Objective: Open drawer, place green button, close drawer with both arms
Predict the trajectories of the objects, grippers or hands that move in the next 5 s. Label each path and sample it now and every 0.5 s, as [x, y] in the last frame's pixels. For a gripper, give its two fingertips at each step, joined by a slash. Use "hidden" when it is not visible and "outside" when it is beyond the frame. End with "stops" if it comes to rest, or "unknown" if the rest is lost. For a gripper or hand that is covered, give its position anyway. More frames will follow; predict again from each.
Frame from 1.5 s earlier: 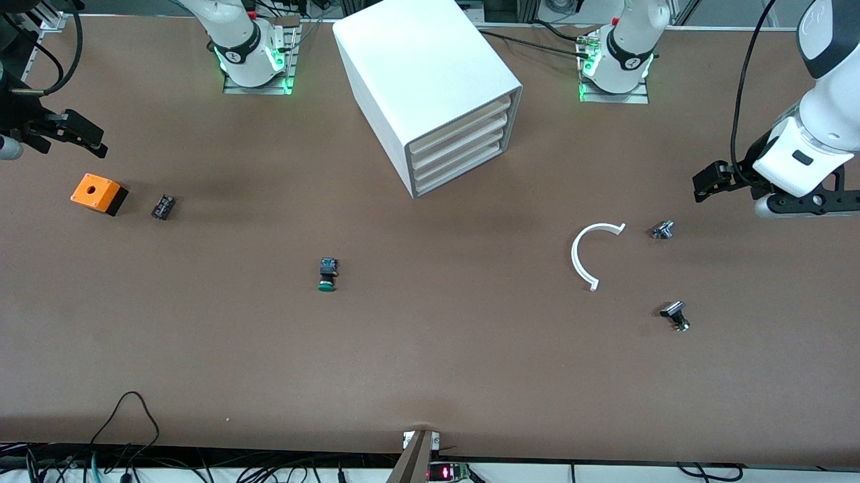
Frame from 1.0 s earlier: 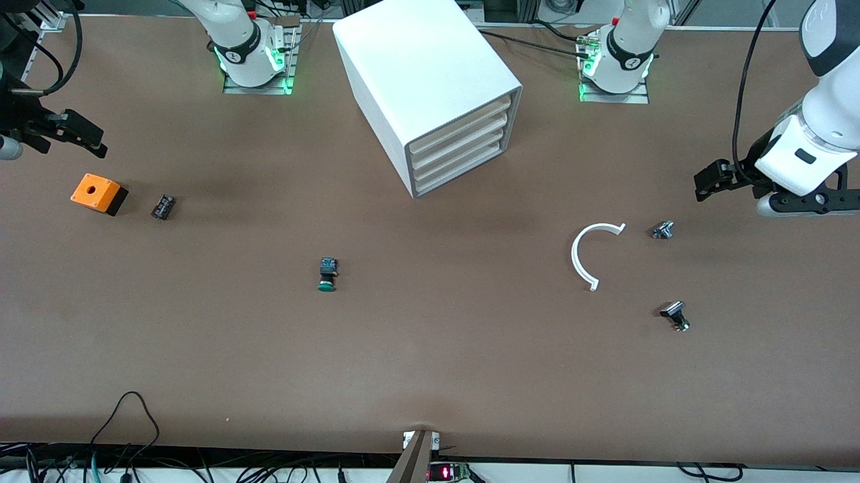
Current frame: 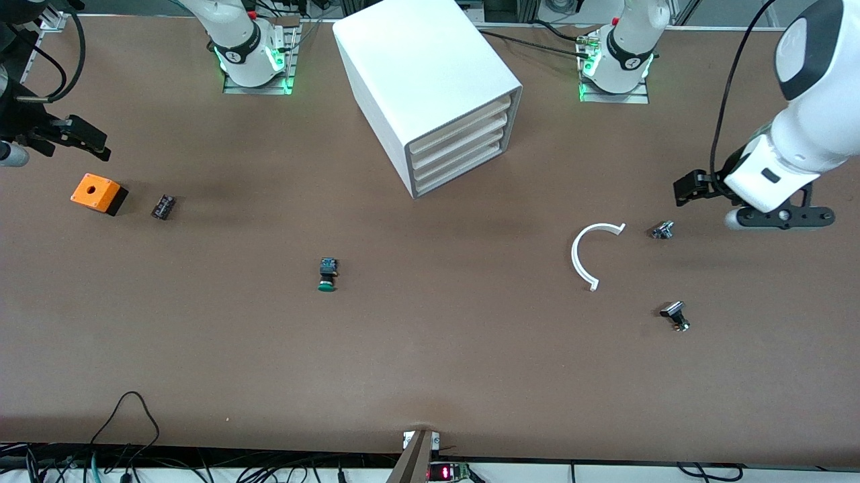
green push button: [328, 275] [328, 275] [328, 275] [328, 275] [328, 275] [328, 275] [329, 277] [330, 278] [353, 276] [416, 262] [453, 219]
white drawer: [441, 134] [441, 134] [441, 134] [441, 134] [441, 134] [442, 136] [457, 155] [472, 174] [482, 186] stops
robot's left gripper: [677, 201]/[728, 201] [620, 202]/[660, 209] [517, 195]/[543, 198] [459, 167]/[482, 169] [453, 150]/[472, 153] [462, 165]/[471, 167] [503, 216]/[509, 217] [528, 233]/[551, 239] [623, 246]/[655, 258] [725, 198]/[775, 212] [738, 204]/[793, 213]
robot's right gripper: [55, 152]/[106, 157] [68, 161]/[117, 165] [105, 185]/[151, 186] [178, 220]/[220, 219] [251, 253]/[290, 249] [289, 275]/[325, 270] [314, 274]/[348, 267] [323, 274]/[341, 270] [328, 286]/[344, 280] [418, 263]/[428, 249] [465, 220]/[465, 205]

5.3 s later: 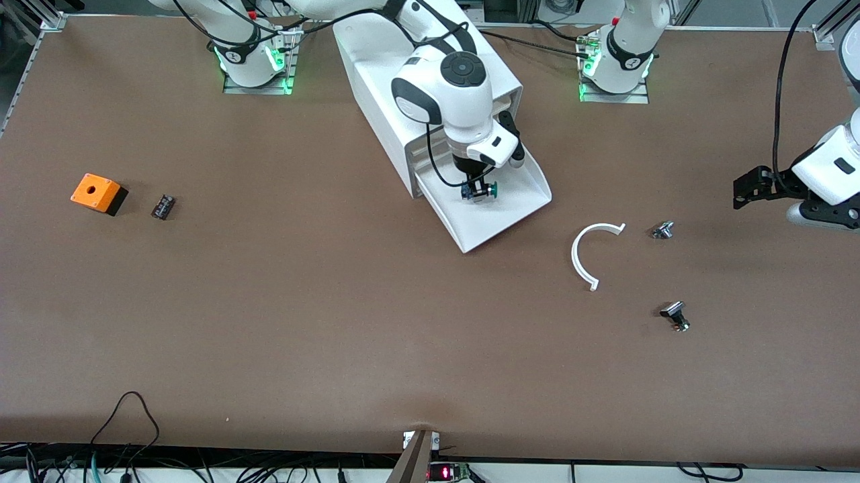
green push button: [480, 189] [477, 190] [475, 190] [474, 190] [474, 190] [474, 190] [474, 190] [473, 189] [454, 161] hidden hidden
white drawer: [482, 186] [482, 186] [482, 186] [482, 186] [482, 186] [482, 186] [482, 186] [480, 184] [461, 158] [448, 143] [441, 134]
robot's left gripper: [737, 205]/[792, 212] [738, 207]/[793, 214] [736, 207]/[791, 215] [716, 218]/[766, 227] [664, 236]/[707, 235] [566, 265]/[602, 254] [525, 263]/[556, 250] [499, 234]/[530, 224] [478, 203]/[509, 198] [468, 177]/[501, 175] [464, 170]/[497, 169]
robot's right gripper: [477, 199]/[473, 185] [475, 195]/[470, 181] [477, 196]/[471, 173] [473, 204]/[471, 171] [416, 232]/[434, 196] [358, 248]/[394, 222] [301, 232]/[344, 227] [230, 245]/[273, 257] [135, 220]/[179, 239] [34, 204]/[89, 216] [47, 185]/[101, 192]

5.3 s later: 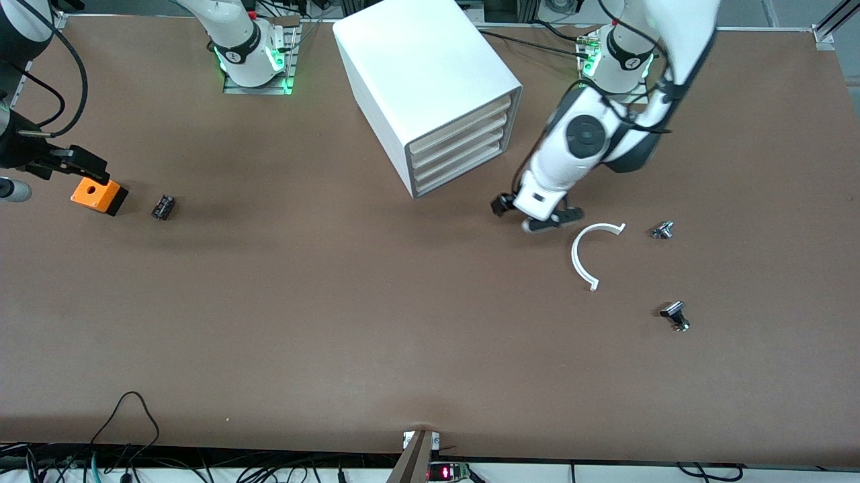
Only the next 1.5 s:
robot's left gripper: [498, 212]/[531, 203] [586, 244]/[625, 235] [689, 192]/[740, 190] [708, 176]/[762, 173]

